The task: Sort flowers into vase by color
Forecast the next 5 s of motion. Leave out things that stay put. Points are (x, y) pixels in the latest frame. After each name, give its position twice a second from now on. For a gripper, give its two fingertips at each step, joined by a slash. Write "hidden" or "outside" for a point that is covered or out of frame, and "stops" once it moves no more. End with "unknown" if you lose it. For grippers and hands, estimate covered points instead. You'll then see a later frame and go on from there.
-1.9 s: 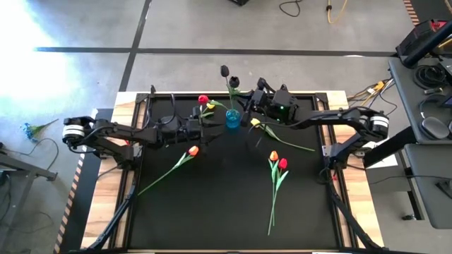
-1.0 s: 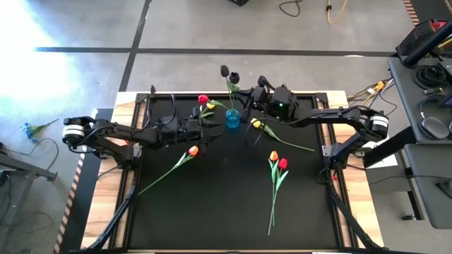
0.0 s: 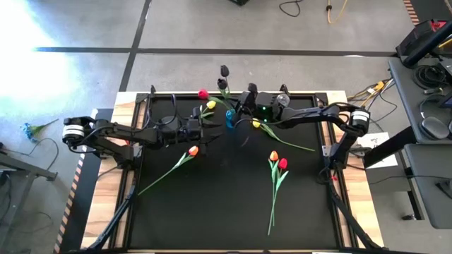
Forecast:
red tulip: (277, 190) (277, 190) (277, 190) (277, 190) (277, 190) (277, 190) (277, 190) (277, 190) (276, 188) (275, 184) (273, 137)
left gripper: (222, 125)/(222, 134) (222, 125)/(222, 134) (223, 125)/(222, 134) (219, 127)/(219, 136) (213, 127)/(212, 135) (215, 129)/(214, 131) (213, 128)/(212, 129) (211, 126)/(211, 128) stops
right gripper: (227, 98)/(227, 100) (231, 98)/(229, 103) (235, 99)/(232, 107) (243, 101)/(242, 111) (270, 134)/(268, 143) (273, 167)/(271, 176) (275, 172)/(271, 178) (277, 176)/(271, 180) (277, 178)/(271, 180) (275, 176)/(272, 177) (273, 132)/(271, 133)

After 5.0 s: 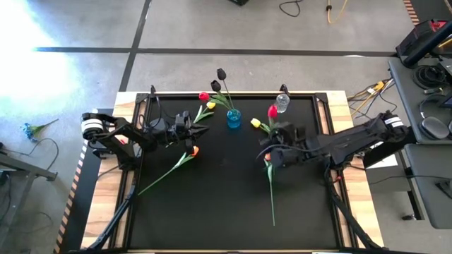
red tulip: (273, 137) (249, 112) (243, 99) (238, 95) (236, 95) (233, 98) (232, 100) (232, 101) (231, 105) (227, 109) (225, 111)
right gripper: (273, 132)/(271, 133) (246, 107)/(245, 109) (240, 95)/(239, 97) (236, 91)/(235, 93) (234, 92)/(234, 95) (233, 97)/(232, 99) (233, 99)/(231, 101) (235, 98)/(230, 103) (238, 99)/(232, 107) (244, 105)/(240, 115) (255, 111)/(252, 122)

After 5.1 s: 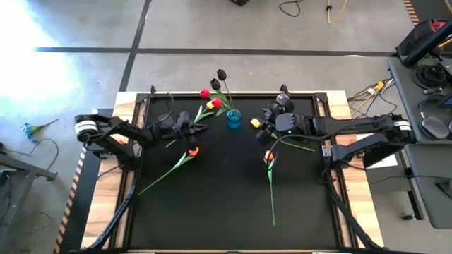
yellow tulip: (194, 122) (194, 122) (194, 122) (191, 122) (179, 115) (181, 120) (195, 123) (208, 125) (213, 124) (235, 111) (269, 91)
left gripper: (208, 126)/(208, 128) (196, 122)/(198, 129) (196, 117)/(203, 125) (195, 118)/(197, 120) (181, 113)/(183, 115) (181, 122)/(181, 124) (196, 126)/(195, 128) (209, 128)/(208, 131) (213, 128)/(213, 131) (214, 127)/(214, 131) (212, 124)/(212, 133)
right gripper: (258, 112)/(254, 123) (260, 114)/(255, 124) (260, 115)/(255, 125) (261, 115)/(256, 125) (264, 114)/(260, 126) (257, 121)/(254, 131) (233, 123)/(231, 134) (213, 126)/(212, 135) (214, 129)/(213, 134) (234, 117)/(233, 120) (267, 95)/(267, 97)

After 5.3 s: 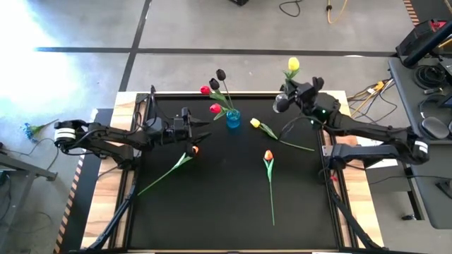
yellow tulip: (290, 78) (291, 77) (292, 75) (287, 79) (282, 83) (278, 87) stops
orange tulip: (270, 181) (270, 181) (270, 181) (270, 181) (270, 181) (270, 181) (270, 181) (270, 181) (270, 181) (270, 181) (269, 148)
right gripper: (287, 81)/(287, 83) (288, 81)/(287, 83) (288, 80)/(287, 83) (287, 82)/(285, 86) (286, 84)/(282, 89) (285, 86)/(280, 92) (280, 117)/(274, 122) (276, 149)/(269, 153) (272, 174)/(265, 178) (269, 174)/(265, 176) (270, 143)/(267, 144)

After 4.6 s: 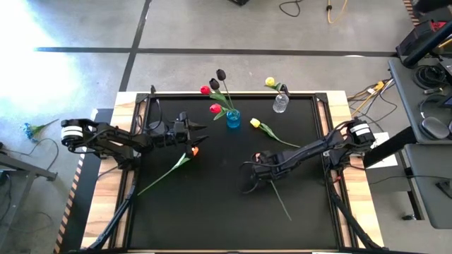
orange tulip: (270, 181) (269, 140) (293, 110) (286, 98) (291, 80) (289, 76) (283, 78) (285, 78) (284, 80) (282, 87) (281, 89)
left gripper: (208, 126)/(209, 136) (208, 126)/(209, 136) (208, 126)/(209, 136) (208, 126)/(209, 136) (208, 126)/(209, 136) (208, 126)/(209, 136) (208, 126)/(209, 136) (208, 126)/(209, 136) (207, 126)/(209, 136) (207, 126)/(209, 135) (202, 134)/(204, 141)
right gripper: (268, 174)/(266, 176) (270, 135)/(268, 136) (292, 108)/(291, 110) (285, 97)/(283, 99) (291, 76)/(290, 78) (290, 73)/(289, 75) (282, 73)/(280, 75) (285, 74)/(283, 76) (287, 75)/(283, 78) (291, 78)/(281, 84) (290, 93)/(280, 99)

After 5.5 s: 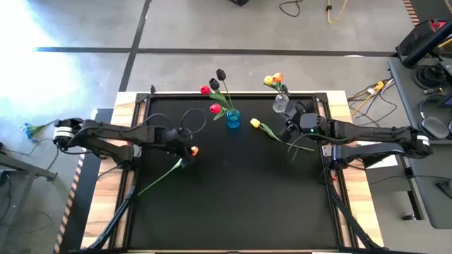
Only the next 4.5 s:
yellow tulip: (277, 136) (277, 136) (277, 136) (277, 136) (275, 132) (276, 114) (288, 84) (292, 77) (296, 70) (297, 69)
left gripper: (188, 152)/(192, 159) (184, 155)/(190, 162) (181, 158)/(187, 165) (179, 160)/(185, 166) (179, 162)/(182, 164) stops
right gripper: (287, 113)/(280, 119) (282, 118)/(276, 125) (277, 124)/(272, 131) (272, 128)/(269, 134) (268, 127)/(267, 129) (273, 112)/(272, 114) (287, 86)/(286, 88) (291, 78)/(290, 80) (294, 69)/(293, 71) (296, 68)/(295, 71)

